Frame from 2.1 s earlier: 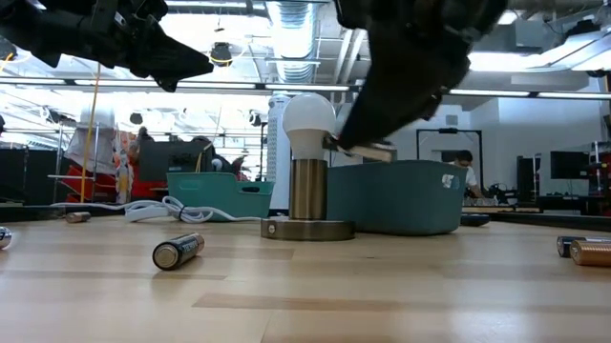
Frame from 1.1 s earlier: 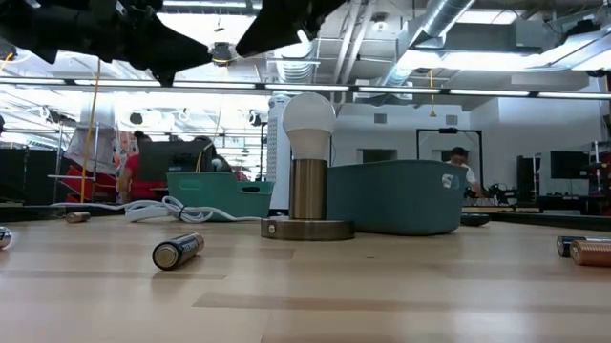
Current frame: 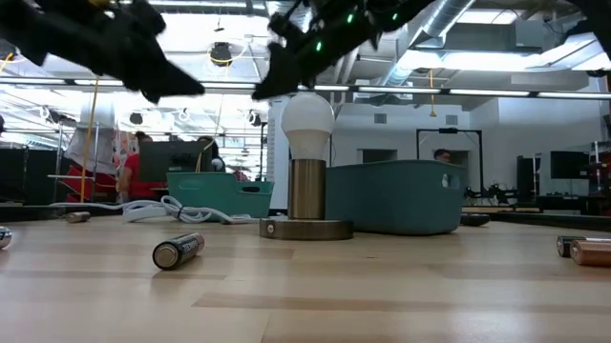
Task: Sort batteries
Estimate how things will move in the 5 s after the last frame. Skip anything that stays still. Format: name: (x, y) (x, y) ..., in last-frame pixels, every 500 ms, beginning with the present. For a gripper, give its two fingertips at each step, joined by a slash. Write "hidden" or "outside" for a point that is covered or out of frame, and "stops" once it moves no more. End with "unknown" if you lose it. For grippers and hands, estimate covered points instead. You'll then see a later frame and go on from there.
robot's left gripper: (205, 93)/(203, 89) (219, 131)/(219, 128) (211, 144)/(212, 141) (210, 145)/(210, 142) (211, 178)/(213, 176) (162, 183)/(163, 182) (159, 171)/(158, 166) (161, 168)/(160, 165) (163, 168)/(162, 165) (172, 162)/(171, 159) (172, 162)/(171, 159)
robot's right gripper: (254, 95)/(258, 96) (269, 88)/(273, 90) (252, 67)/(255, 70) (240, 30)/(241, 36) (238, 34)/(241, 38) (241, 38)/(244, 42) (261, 69)/(265, 71) (346, 149)/(352, 149) (373, 187)/(382, 187) (380, 205)/(389, 205) (384, 210)/(393, 210)

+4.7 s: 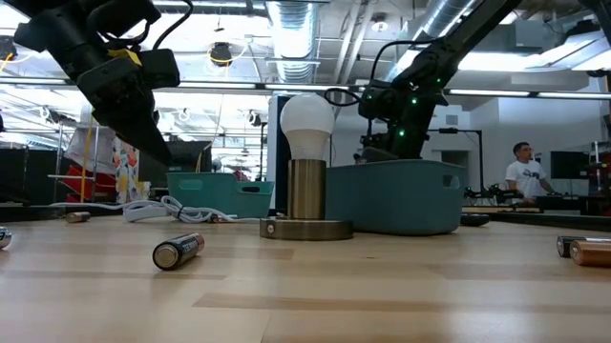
robot's left gripper: (172, 162)/(171, 159) (172, 162)/(171, 159) (172, 162)/(171, 159) (172, 162)/(171, 159) (173, 161)/(172, 159) (173, 161)/(173, 159) (173, 161)/(173, 159) (175, 162)/(174, 159) (175, 162)/(174, 159) (182, 157)/(182, 154) (196, 106)/(196, 101)
robot's right gripper: (380, 205)/(389, 205) (382, 213)/(391, 212) (382, 213)/(391, 213) (374, 211)/(384, 211) (377, 230)/(387, 229) (375, 226)/(379, 225) (375, 221)/(377, 220) (377, 219)/(379, 219) (374, 207)/(377, 207) (358, 166)/(361, 166) (287, 129)/(290, 130)

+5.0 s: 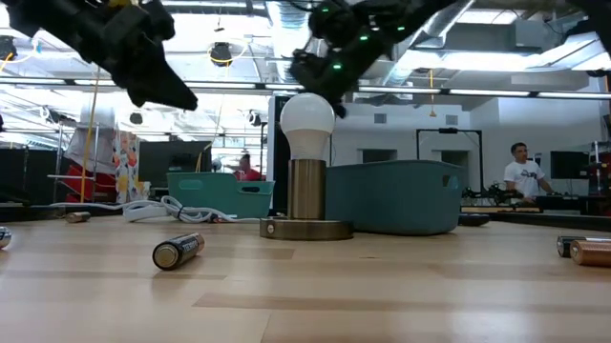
robot's left gripper: (196, 106)/(196, 101) (178, 84)/(177, 78) (172, 84)/(170, 79) (171, 84)/(170, 79) (167, 92)/(166, 87) (165, 96)/(164, 91) (165, 97)/(164, 92) (164, 97)/(163, 93) (181, 69)/(178, 65) (201, 49)/(203, 44) (199, 61)/(202, 56)
robot's right gripper: (287, 129)/(290, 130) (229, 128)/(232, 129) (216, 136)/(227, 138) (220, 140)/(224, 138) (260, 110)/(266, 112) (356, 157)/(365, 158) (389, 193)/(399, 192) (392, 208)/(406, 207) (373, 198)/(385, 197) (375, 200)/(389, 200) (381, 211)/(396, 213)

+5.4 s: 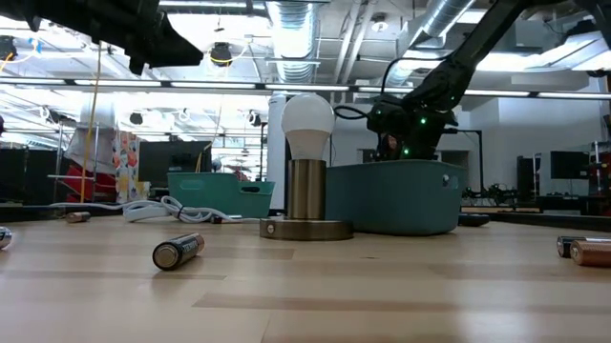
black and copper battery: (78, 217) (78, 217) (78, 217) (78, 217) (78, 217) (78, 217) (86, 218) (94, 218) (110, 207) (127, 193) hidden
robot's left gripper: (200, 61)/(203, 56) (188, 92)/(190, 89) (161, 145)/(163, 141) (88, 200)/(104, 203) (64, 199)/(89, 205) (61, 217)/(85, 226) (75, 225)/(88, 229) (85, 227)/(89, 229) (91, 223)/(93, 225) (112, 209)/(113, 210) (225, 118)/(226, 115)
robot's right gripper: (382, 222)/(397, 224) (369, 201)/(383, 200) (356, 77)/(368, 83) (372, 9)/(380, 16) (357, 45)/(365, 46) (357, 42)/(366, 45) (357, 42)/(366, 45) (357, 42)/(366, 45) (357, 42)/(366, 45) (357, 44)/(367, 47) (354, 38)/(364, 42)

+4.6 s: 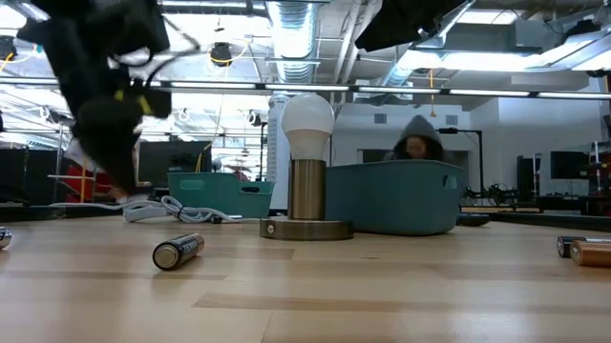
grey-blue plastic bin: (392, 197) (392, 197) (392, 197) (392, 197) (392, 197) (392, 197) (392, 197) (391, 188) (407, 196) stops
robot's left gripper: (134, 193)/(135, 193) (241, 110)/(242, 107) (314, 118)/(316, 116) (348, 145)/(351, 142) (345, 119)/(351, 111) (284, 60)/(287, 49) (236, 88)/(237, 76) (227, 100)/(227, 88) (227, 99)/(227, 88) (226, 100)/(226, 89) (224, 104)/(224, 93)
robot's right gripper: (357, 44)/(367, 47) (354, 38)/(364, 41) outside/(362, 5) outside (386, 18)/(397, 25) (382, 128)/(397, 130) (380, 192)/(396, 191) (381, 219)/(398, 218) (383, 223)/(393, 222) (386, 223)/(390, 223) (386, 213)/(389, 213)

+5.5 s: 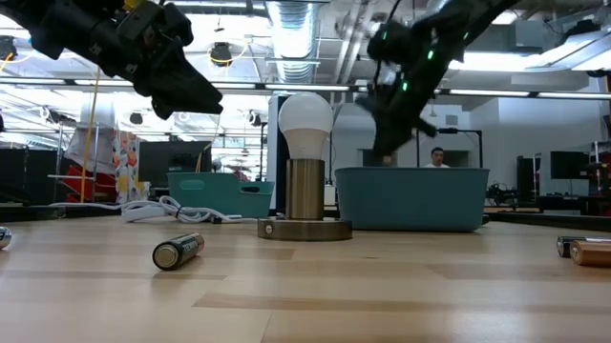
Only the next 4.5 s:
black and copper battery: (383, 156) (383, 141) hidden hidden hidden hidden hidden hidden hidden hidden
robot's left gripper: (222, 109)/(221, 98) (212, 123)/(212, 113) (199, 129)/(197, 119) (140, 149)/(130, 131) (51, 174)/(53, 145) (18, 184)/(34, 169) outside outside outside outside
robot's right gripper: (372, 158)/(374, 159) (366, 137)/(369, 138) (366, 137)/(378, 139) (340, 107)/(351, 112) (314, 61)/(323, 70) (310, 51)/(317, 59) (314, 27)/(320, 39) (318, 11)/(323, 27) stops

